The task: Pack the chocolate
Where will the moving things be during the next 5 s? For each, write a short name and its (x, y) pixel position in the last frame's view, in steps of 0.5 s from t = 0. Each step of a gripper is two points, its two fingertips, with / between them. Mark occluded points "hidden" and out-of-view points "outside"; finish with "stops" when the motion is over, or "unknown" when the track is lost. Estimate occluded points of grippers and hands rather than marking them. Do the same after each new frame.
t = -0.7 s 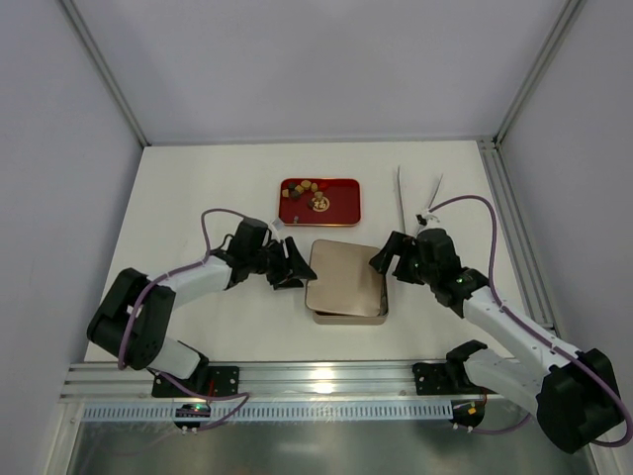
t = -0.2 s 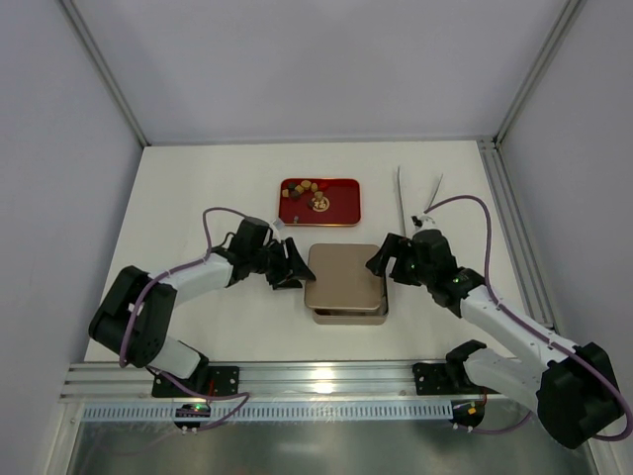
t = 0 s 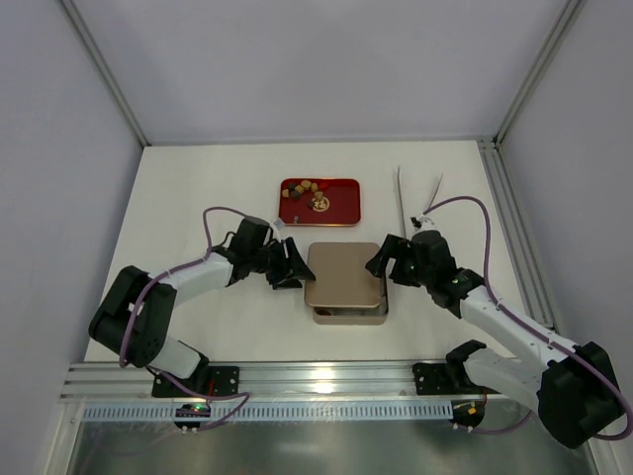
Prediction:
gold square tin lid: (343, 275) (345, 277) (346, 278) (347, 279) (348, 280) (349, 280) (348, 281) (347, 282) (349, 285) stops
robot's left gripper: (302, 285)/(314, 278) (304, 284)/(317, 278) (307, 288)/(322, 284) (309, 291)/(324, 288) (309, 294)/(326, 292) (311, 295)/(329, 294) (311, 295)/(329, 294) (311, 294)/(329, 295) (312, 294)/(330, 295) (314, 297)/(333, 300) (314, 299)/(334, 302)
robot's right gripper: (368, 265)/(392, 271) (366, 267)/(390, 273) (365, 269)/(387, 275) (367, 273)/(387, 278) (369, 275)/(387, 280) (371, 278)/(389, 283) (374, 280)/(387, 284) (375, 286)/(385, 289) (376, 291)/(388, 295) (376, 298)/(392, 303) (375, 297)/(388, 301)

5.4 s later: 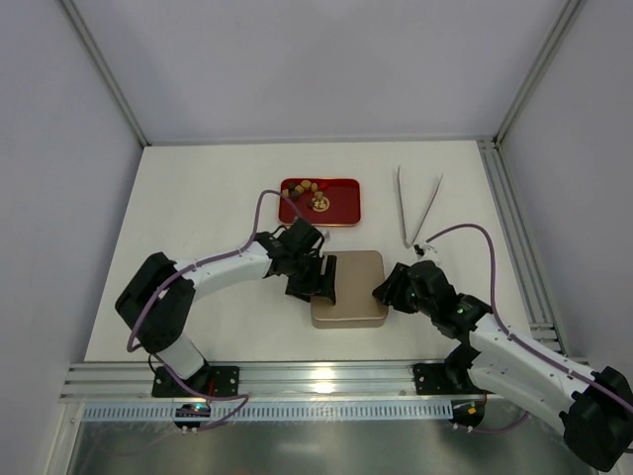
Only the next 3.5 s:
gold square tin lid: (348, 286) (346, 283) (344, 279) (343, 277) (341, 277) (336, 277) stops
gold square tin base: (348, 291) (346, 288) (344, 284) (342, 283) (340, 282) (336, 282) stops
robot's left gripper: (310, 300)/(334, 301) (301, 279)/(323, 276) (310, 269)/(325, 264) (310, 265)/(322, 261) (305, 274)/(314, 270) (298, 283)/(308, 279) (287, 271)/(303, 267) (269, 243)/(291, 243)
robot's right gripper: (375, 293)/(387, 297) (370, 289)/(386, 293) (367, 284)/(382, 289) (365, 283)/(380, 287) (361, 279)/(378, 282) (355, 276)/(371, 278) (366, 267)/(388, 270) (396, 225)/(428, 228)

